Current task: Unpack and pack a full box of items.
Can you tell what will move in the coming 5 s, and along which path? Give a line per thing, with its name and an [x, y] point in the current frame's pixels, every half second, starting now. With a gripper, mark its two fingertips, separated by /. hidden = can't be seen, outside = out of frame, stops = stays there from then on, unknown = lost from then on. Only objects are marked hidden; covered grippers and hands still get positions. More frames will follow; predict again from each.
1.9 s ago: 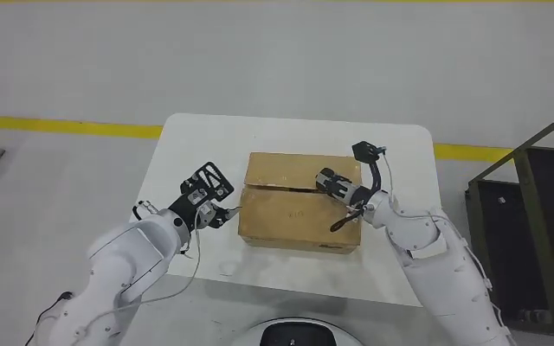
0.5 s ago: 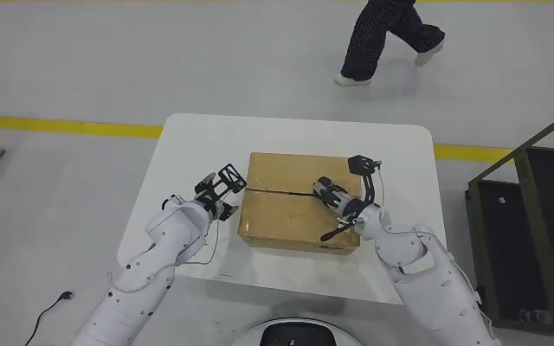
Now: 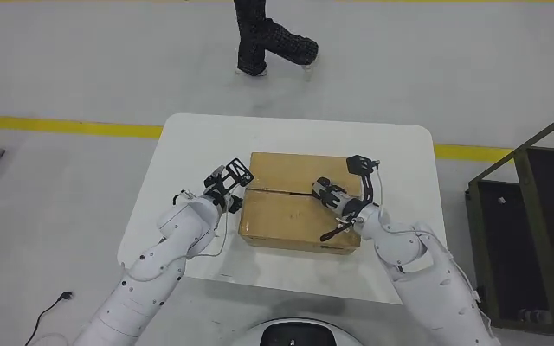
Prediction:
clear packing tape: [241, 190] [243, 182] [247, 176] [253, 171] [260, 173] [268, 179] [275, 185] [278, 188] stops
robot's left gripper: [215, 167]/[248, 202] [208, 155]/[246, 188] [210, 144]/[250, 178] [216, 135]/[257, 170] [223, 126]/[265, 164] [251, 124]/[288, 168] [284, 134]/[314, 182] [313, 147]/[336, 198] [297, 139]/[328, 190] [221, 144]/[267, 184] [216, 146]/[262, 186]
robot's right gripper: [312, 184]/[313, 184] [311, 183]/[311, 184] [312, 183]/[312, 183] [316, 184]/[316, 184] [315, 184]/[315, 184] [357, 173]/[357, 173] [408, 182]/[408, 182] [422, 188]/[422, 188] [411, 185]/[412, 185] [336, 176]/[352, 173] [305, 180]/[339, 170]

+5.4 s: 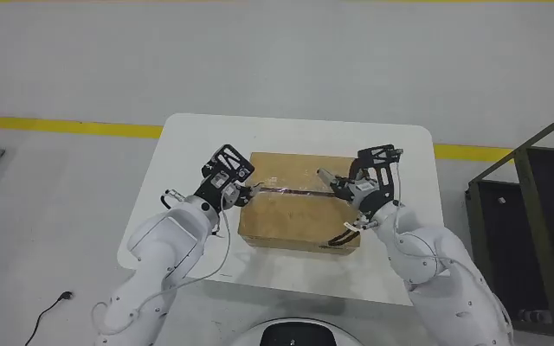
robot's left gripper: [219, 146]/[264, 187] [173, 150]/[208, 168] [172, 158]/[187, 165] [157, 151]/[214, 179] [166, 149]/[221, 179] [175, 147]/[228, 179] [175, 146]/[228, 178] [157, 149]/[215, 178] [165, 149]/[221, 179] [164, 148]/[220, 178] [146, 150]/[206, 177]
robot's right gripper: [315, 174]/[355, 166] [291, 173]/[292, 173] [259, 177]/[260, 176] [279, 175]/[279, 175] [308, 172]/[308, 172] [344, 175]/[344, 175] [352, 170]/[352, 170] [284, 172]/[284, 172] [296, 183]/[296, 183] [302, 173]/[302, 173] [260, 183]/[260, 183]

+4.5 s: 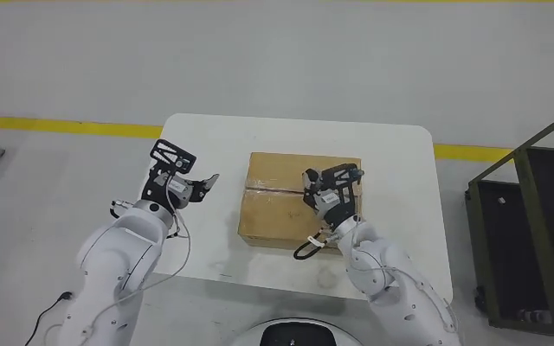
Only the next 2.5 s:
robot's left gripper: [164, 148]/[220, 178] [146, 150]/[206, 177] [154, 147]/[212, 176] [165, 150]/[221, 181] [166, 150]/[221, 181] [175, 150]/[233, 178]
robot's right gripper: [302, 173]/[302, 173] [260, 183]/[260, 183] [283, 167]/[283, 167] [335, 164]/[336, 164] [370, 168]/[370, 168] [419, 171]/[419, 171]

